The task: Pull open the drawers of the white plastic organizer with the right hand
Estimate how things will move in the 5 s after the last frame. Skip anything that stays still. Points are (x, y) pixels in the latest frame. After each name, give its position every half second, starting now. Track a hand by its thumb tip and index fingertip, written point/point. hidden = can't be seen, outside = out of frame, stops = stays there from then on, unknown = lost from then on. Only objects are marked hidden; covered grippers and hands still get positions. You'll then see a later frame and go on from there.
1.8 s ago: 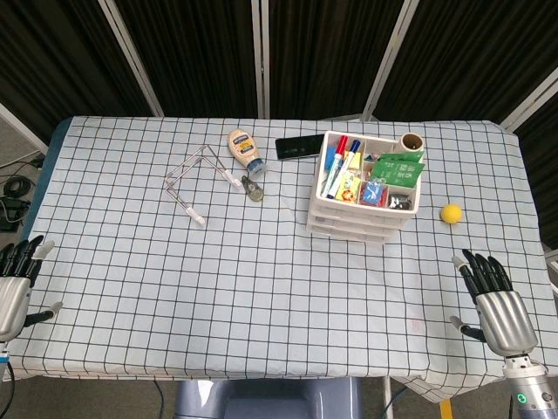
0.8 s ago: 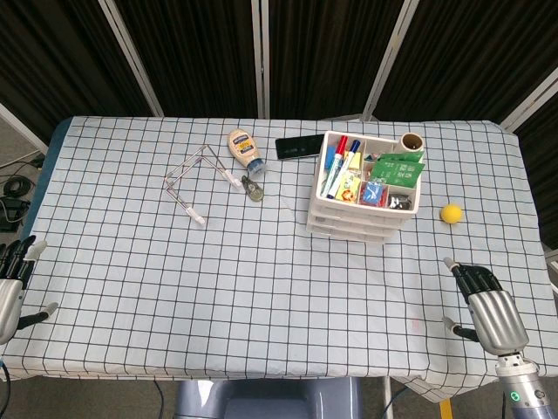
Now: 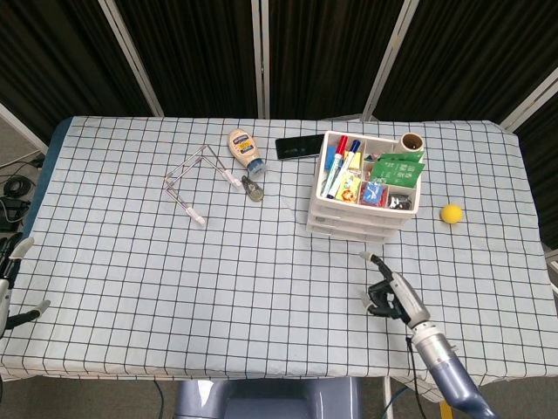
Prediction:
left robot hand: (49, 302)/(33, 239) (51, 303)/(35, 240) (51, 305)/(36, 241) (52, 306)/(39, 243) (53, 306)/(40, 243) (54, 306)/(42, 243) (56, 307)/(44, 244) (57, 308)/(45, 244) (58, 308)/(47, 245) (54, 306)/(41, 243) (51, 306)/(38, 243)
right robot hand: (362, 292)/(361, 254) (336, 271)/(337, 240) (332, 259)/(339, 229) (336, 254)/(344, 224) (337, 251)/(343, 223) (337, 248)/(339, 223) (335, 250)/(338, 225) (334, 252)/(337, 226) (335, 255)/(338, 230) (334, 260)/(333, 236) (332, 271)/(331, 239)

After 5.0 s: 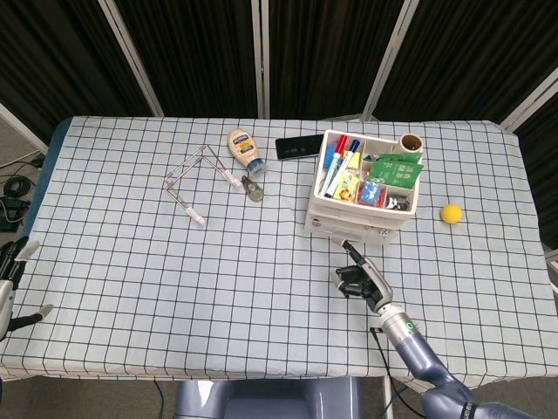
clear plastic drawer: (354, 212) (354, 212) (354, 212) (354, 212) (354, 212) (354, 212) (353, 217) (352, 224) (353, 232) (355, 240) (357, 245)
small white cylinder: hidden hidden hidden hidden hidden hidden hidden (347, 228) (348, 233) (349, 241) (352, 247)
right robot hand: (332, 271)/(331, 239) (349, 264)/(350, 224) (359, 263)/(358, 221) (357, 262)/(355, 222) (354, 261)/(353, 226) (356, 260)/(356, 229) (354, 263)/(352, 234) (355, 268)/(351, 241) (357, 274)/(353, 248) (360, 280)/(357, 256) (363, 284)/(361, 262)

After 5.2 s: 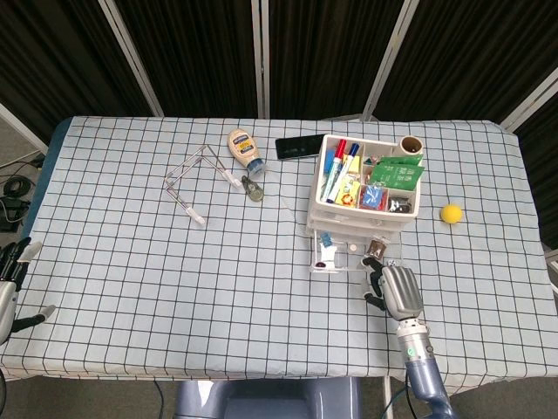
left robot hand: (54, 306)/(41, 244) (54, 307)/(41, 244) (53, 307)/(38, 243) (44, 302)/(27, 238) (41, 299)/(23, 235) (39, 296)/(20, 231) (42, 296)/(25, 231) stops
right robot hand: (364, 286)/(362, 264) (365, 292)/(361, 265) (360, 299)/(357, 260) (361, 291)/(358, 249) (362, 269)/(358, 243) (355, 263)/(351, 245) (354, 260)/(350, 246) (353, 259)/(350, 246) stops

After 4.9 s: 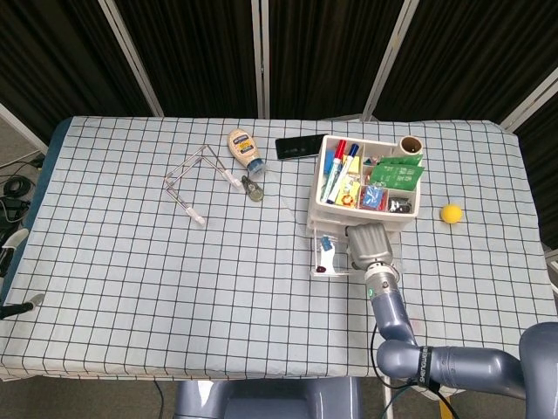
small white cylinder: hidden hidden hidden hidden (366, 246) (423, 241) (478, 255) (470, 278) (473, 282) (471, 286) (472, 288)
left robot hand: (44, 295)/(27, 230) (43, 295)/(25, 230) (41, 295)/(24, 230) (40, 297)/(22, 231) (41, 301)/(22, 235) (43, 307)/(26, 241) (48, 313)/(35, 248) (48, 316)/(36, 251) (51, 317)/(40, 251) stops
right robot hand: (350, 257)/(350, 246) (350, 256)/(350, 246) (349, 255)/(348, 245) (349, 254)/(347, 244) (366, 251)/(364, 241) (420, 247)/(421, 235) (473, 261)/(475, 250) (466, 283)/(468, 272) (469, 286)/(472, 277) (466, 291)/(471, 279) (468, 298)/(475, 278)

